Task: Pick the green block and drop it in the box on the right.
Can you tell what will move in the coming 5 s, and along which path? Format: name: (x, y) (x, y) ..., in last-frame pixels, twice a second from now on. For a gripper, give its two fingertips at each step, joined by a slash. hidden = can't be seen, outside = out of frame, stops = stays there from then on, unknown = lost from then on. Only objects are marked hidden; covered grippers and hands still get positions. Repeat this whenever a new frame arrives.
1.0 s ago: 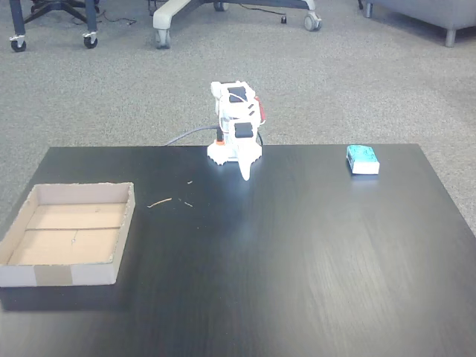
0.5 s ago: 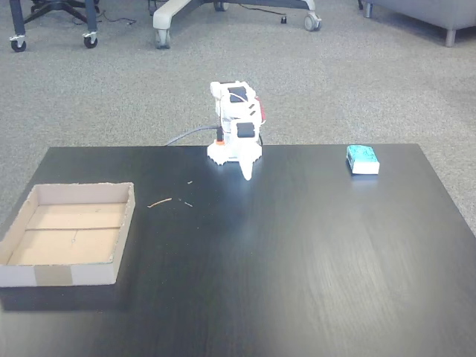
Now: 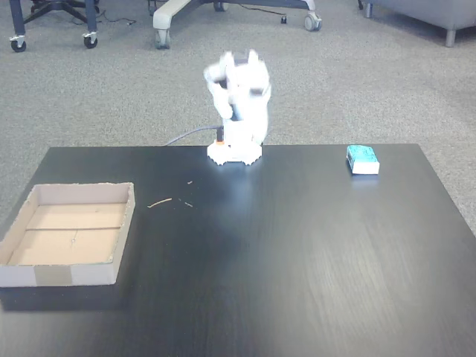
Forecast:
green and white block: (363, 160) (363, 160) (363, 160) (354, 146) (169, 142) (85, 202) (63, 232) stops
white robot gripper: (258, 144)/(262, 136) (351, 124)/(385, 111) (347, 163)/(382, 159) (340, 147)/(375, 149) (162, 141)/(165, 143) (81, 204)/(71, 208) (77, 206)/(63, 206) (216, 89)/(213, 85) (231, 165)/(231, 163) (241, 180)/(241, 178) (242, 180)/(242, 178)

